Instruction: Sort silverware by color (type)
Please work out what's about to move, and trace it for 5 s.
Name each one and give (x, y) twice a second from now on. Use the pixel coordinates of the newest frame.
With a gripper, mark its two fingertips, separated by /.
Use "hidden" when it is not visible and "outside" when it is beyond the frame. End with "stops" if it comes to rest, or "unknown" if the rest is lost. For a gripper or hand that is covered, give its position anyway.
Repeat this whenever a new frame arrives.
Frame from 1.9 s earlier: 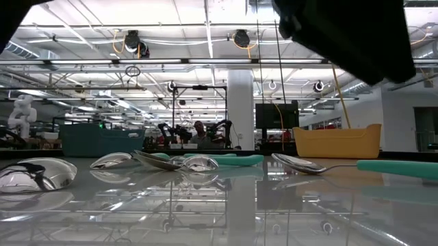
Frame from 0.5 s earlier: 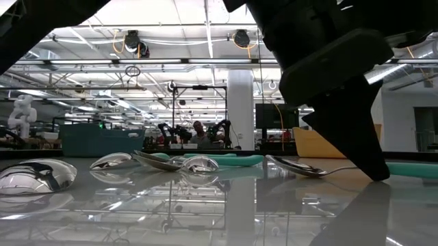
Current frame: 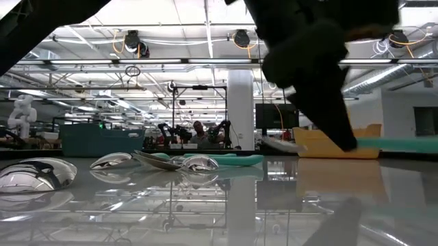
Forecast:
teal-handled spoon: (353, 144) (316, 107) (261, 75) (228, 86) (192, 97) (145, 96) hidden hidden hidden hidden hidden
robot's left gripper: (344, 146)/(344, 147) (297, 111)/(297, 111) (245, 85)/(245, 85) (225, 63)/(225, 64) (186, 100)/(186, 101) (140, 87)/(141, 87) (107, 108)/(109, 109) (99, 112)/(101, 113) (101, 110)/(108, 114) (129, 99)/(135, 101) (138, 96)/(145, 96)
robot's right gripper: outside outside outside outside outside outside outside outside outside (356, 50)/(348, 45) (299, 67)/(290, 65)

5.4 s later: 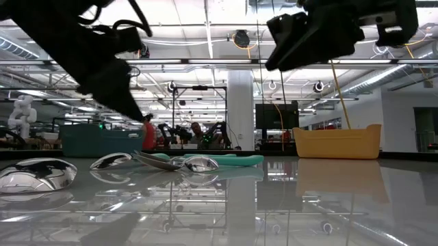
gray-handled spoon: (16, 175) (16, 175) (28, 174) (83, 143) (140, 96) hidden hidden hidden hidden hidden hidden
robot's left gripper: (141, 116)/(146, 119) (95, 125)/(78, 126) (61, 169)/(26, 176) (46, 187)/(43, 188) (173, 57)/(172, 57) outside outside outside outside outside outside
robot's right gripper: (273, 82)/(263, 81) (296, 85)/(283, 85) (338, 72)/(317, 74) (352, 66)/(328, 69) (361, 26)/(339, 32) outside outside outside outside outside (345, 13)/(341, 16)

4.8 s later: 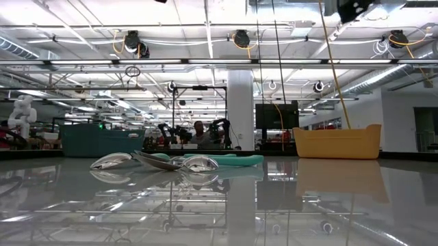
teal-handled spoon: (131, 160) (131, 160) (131, 160) (131, 160) (131, 160) (131, 160) (131, 160) (131, 160) (131, 160) (125, 160) (130, 132)
robot's left gripper: outside outside (261, 32)/(283, 20) (214, 62)/(230, 63) (188, 78)/(201, 83) (170, 74)/(184, 80) (151, 100)/(165, 107) (147, 138)/(162, 145) (157, 144)/(172, 150) (155, 165)/(163, 168) (166, 137)/(170, 139)
robot's right gripper: outside/(312, 3) (414, 37)/(408, 41) outside outside outside outside outside outside outside outside outside

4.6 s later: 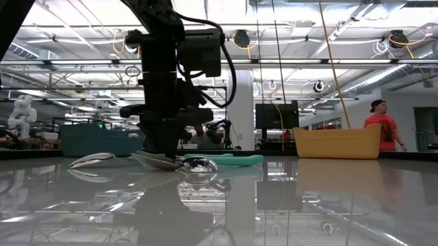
teal-handled spoon: (123, 160) (132, 125) (140, 90) (131, 75) (120, 87) (111, 104) (107, 118) (107, 128) (107, 138) stops
robot's left gripper: (157, 166)/(162, 167) (165, 120)/(169, 123) (170, 78)/(172, 81) (156, 75)/(158, 78) (135, 79)/(138, 81) (125, 100)/(129, 103) (125, 101)/(129, 104) (123, 102)/(130, 106) (133, 100)/(143, 106) (153, 102)/(165, 105) (188, 118)/(200, 120)

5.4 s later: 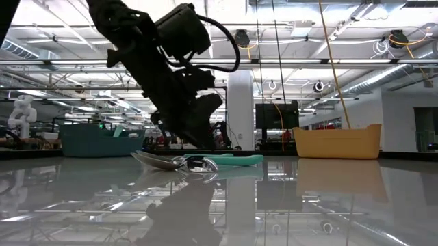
teal-handled spoon: (185, 159) (185, 159) (181, 158) (190, 123) (182, 86) (173, 74) (159, 73) (134, 79) (112, 86) (113, 93) (118, 111)
robot's left gripper: (202, 145)/(214, 147) (204, 160)/(215, 163) (209, 163)/(212, 165) (212, 127)/(215, 128) (208, 78)/(212, 78) (201, 68)/(205, 68) (186, 66)/(191, 65) (159, 74)/(163, 75) (129, 90)/(132, 92) (125, 94)/(128, 96) (127, 114)/(129, 115)
robot's right gripper: outside outside outside outside (390, 35)/(373, 33) (353, 65)/(334, 62) (286, 67)/(271, 61) (248, 84)/(238, 77) (234, 78)/(226, 71) (235, 80)/(227, 74) (241, 91)/(233, 86)

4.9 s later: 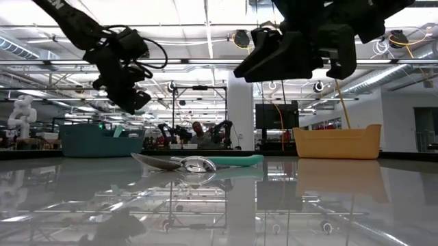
teal-handled spoon: (119, 109) (114, 120) (109, 131) hidden hidden hidden hidden hidden hidden hidden hidden
gray-handled spoon: (186, 163) (186, 163) (186, 163) (186, 163) (186, 163) (187, 163) (189, 163) (190, 163) (203, 120) (223, 47) (235, 3)
robot's left gripper: (129, 110)/(132, 111) (119, 125)/(122, 126) (117, 124)/(124, 128) (139, 112)/(146, 115) (159, 104)/(153, 110) (185, 118)/(173, 124) (188, 163)/(171, 168) (175, 174)/(173, 174) (187, 139)/(187, 139) (237, 22)/(237, 22) outside
robot's right gripper: (241, 91)/(233, 86) (242, 92)/(233, 88) (242, 93)/(233, 86) (222, 66)/(214, 61) (255, 68)/(238, 70) (285, 74)/(265, 81) (311, 68)/(286, 80) (306, 71)/(283, 82) (304, 60)/(287, 67) (333, 22)/(314, 29) (304, 1)/(291, 12)

